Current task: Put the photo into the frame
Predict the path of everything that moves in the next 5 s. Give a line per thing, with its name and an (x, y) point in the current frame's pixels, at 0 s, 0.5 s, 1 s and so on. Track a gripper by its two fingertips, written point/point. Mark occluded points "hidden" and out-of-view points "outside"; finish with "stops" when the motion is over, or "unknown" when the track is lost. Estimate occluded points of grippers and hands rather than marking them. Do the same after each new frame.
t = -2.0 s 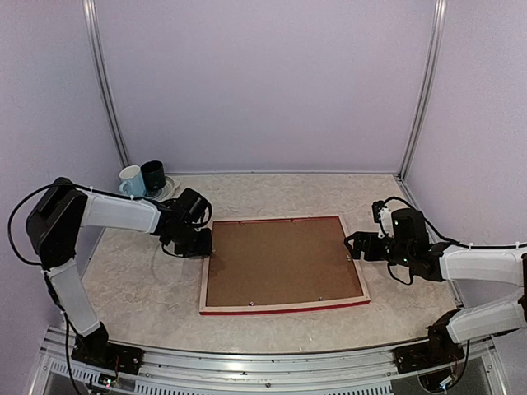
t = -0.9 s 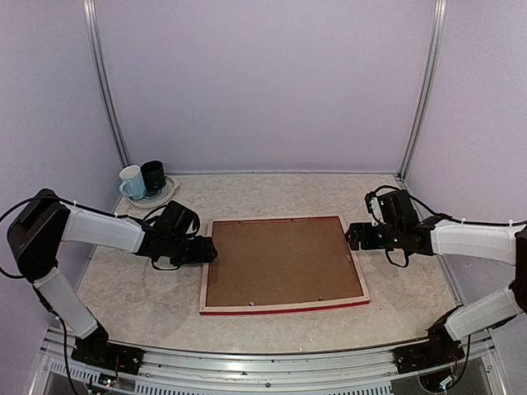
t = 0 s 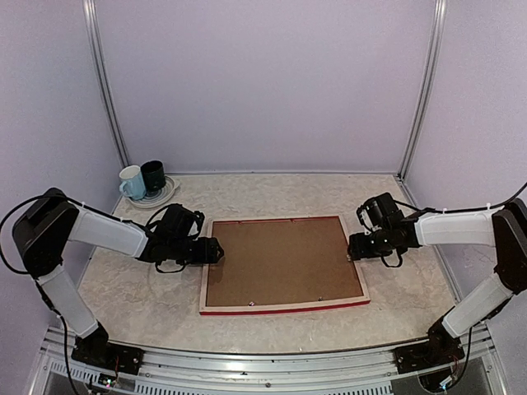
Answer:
robot's right gripper: (349, 251)/(368, 248) (349, 256)/(366, 254) (347, 255)/(362, 253) (347, 254)/(362, 252) (348, 256)/(363, 254) (348, 257)/(359, 255) (351, 255)/(357, 254) (351, 255)/(357, 254) (345, 242)/(362, 240) (347, 254)/(360, 251) (348, 254)/(359, 251)

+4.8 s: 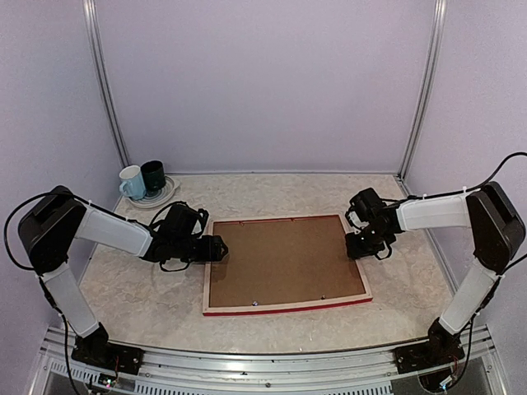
red wooden picture frame: (282, 262) (282, 262) (282, 262) (282, 262) (282, 262) (282, 262) (282, 262) (282, 262) (281, 261) (275, 258) (271, 256)
robot's left gripper: (206, 253)/(227, 251) (201, 253)/(226, 251) (192, 235)/(221, 236) (232, 246)/(259, 266) (265, 274)/(280, 306) (280, 293)/(287, 322) (286, 297)/(289, 312) (288, 299)/(291, 311) (290, 303)/(291, 308) (285, 298)/(287, 303) (285, 293)/(286, 298)
robot's right gripper: (349, 254)/(358, 252) (346, 253)/(365, 249) (348, 248)/(374, 243) (353, 249)/(379, 246) (360, 247)/(388, 245) (359, 250)/(386, 249) (358, 249)/(385, 248) (358, 249)/(385, 248) (360, 251)/(387, 251) (358, 251)/(382, 257) (356, 261)/(370, 276)

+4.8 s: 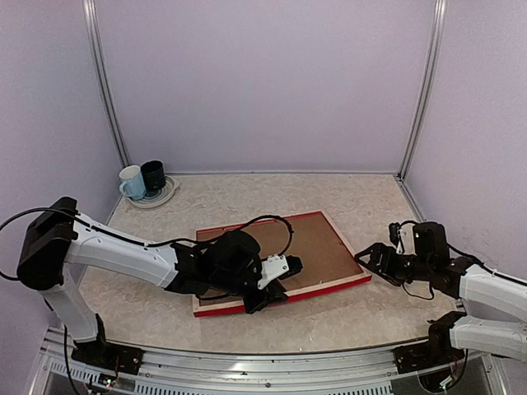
red wooden picture frame: (271, 256) (271, 256) (270, 256) (270, 254) (271, 253) (271, 254) (271, 254) (272, 256) (278, 254) (279, 245) (276, 234)
robot's left gripper: (285, 293)/(286, 298) (285, 289)/(287, 295) (285, 290)/(287, 295) (285, 288)/(287, 293) (283, 267)/(296, 302) (283, 291)/(292, 319) (280, 294)/(282, 302) (285, 292)/(286, 299) (298, 274)/(300, 282) (300, 243)/(303, 252) (298, 232)/(302, 241)
robot's right gripper: (356, 257)/(374, 269) (357, 265)/(363, 283) (359, 260)/(361, 274) (362, 259)/(361, 265) (366, 260)/(365, 265) (365, 263)/(364, 268) (364, 263)/(364, 268) (366, 263)/(366, 271) (370, 245)/(374, 268) (388, 207)/(394, 222) (387, 210)/(397, 223)

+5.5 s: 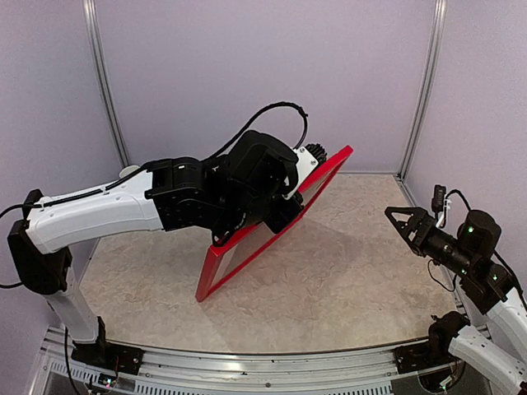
red wooden picture frame: (269, 217) (281, 239) (287, 267) (288, 275) (288, 275) (288, 275) (286, 272) (286, 268) (292, 267) stops
robot's left gripper: (290, 188)/(296, 195) (272, 169)/(272, 169) (256, 232)/(261, 235) (225, 229)/(243, 235) (216, 234)/(233, 237) (218, 242)/(235, 246) (221, 261)/(239, 264) (225, 269)/(243, 273) (224, 266)/(245, 270) (266, 262)/(287, 270) (269, 284)/(288, 292)
robot's right gripper: (386, 211)/(396, 224) (366, 228)/(377, 243) (364, 224)/(379, 242) (349, 271)/(368, 286) (345, 268)/(365, 281) (346, 249)/(371, 259) (340, 261)/(362, 269) (328, 237)/(347, 243) (327, 222)/(345, 227) (331, 229)/(349, 232) (334, 235)/(350, 237)

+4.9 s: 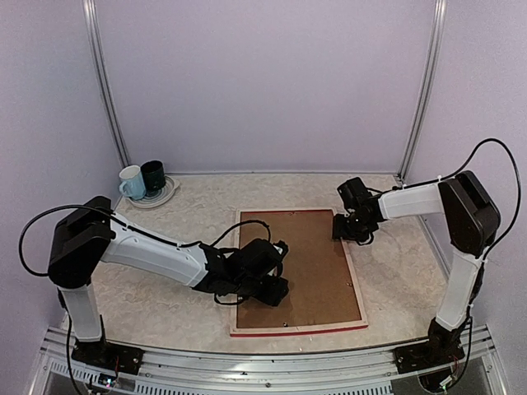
robot's left gripper: (268, 283)/(287, 292) (273, 284)/(291, 292) (273, 283)/(292, 291) (273, 282)/(291, 290) (273, 282)/(291, 290) (273, 282)/(291, 290) (274, 282)/(291, 290) (274, 282)/(292, 290) (267, 266)/(290, 275) (225, 255)/(256, 263) (228, 270)/(248, 275)
robot's right gripper: (334, 234)/(350, 236) (335, 236)/(349, 237) (336, 236)/(344, 235) (335, 234)/(347, 231) (334, 236)/(345, 231) (334, 236)/(344, 232) (337, 237)/(345, 234) (338, 236)/(344, 235) (339, 228)/(360, 225) (343, 254)/(361, 255) (335, 254)/(355, 256)

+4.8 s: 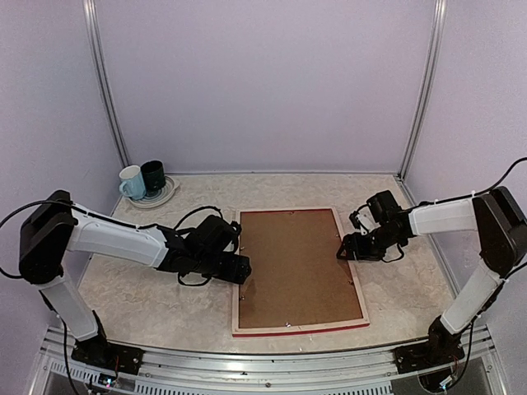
robot's left gripper: (226, 266)/(250, 272) (232, 272)/(250, 276) (230, 269)/(248, 273) (235, 270)/(253, 273) (239, 271)/(247, 272) (239, 271)/(245, 272) (229, 266)/(234, 266) (224, 263)/(230, 263) (224, 260)/(230, 260) (227, 254)/(233, 253) (227, 257)/(233, 257)
robot's right gripper: (338, 256)/(357, 257) (331, 255)/(348, 257) (333, 253)/(348, 259) (329, 234)/(337, 240) (340, 249)/(358, 253) (341, 255)/(360, 259) (348, 254)/(367, 261) (341, 264)/(356, 275) (333, 265)/(347, 276) (336, 272)/(346, 286) (334, 278)/(337, 290)

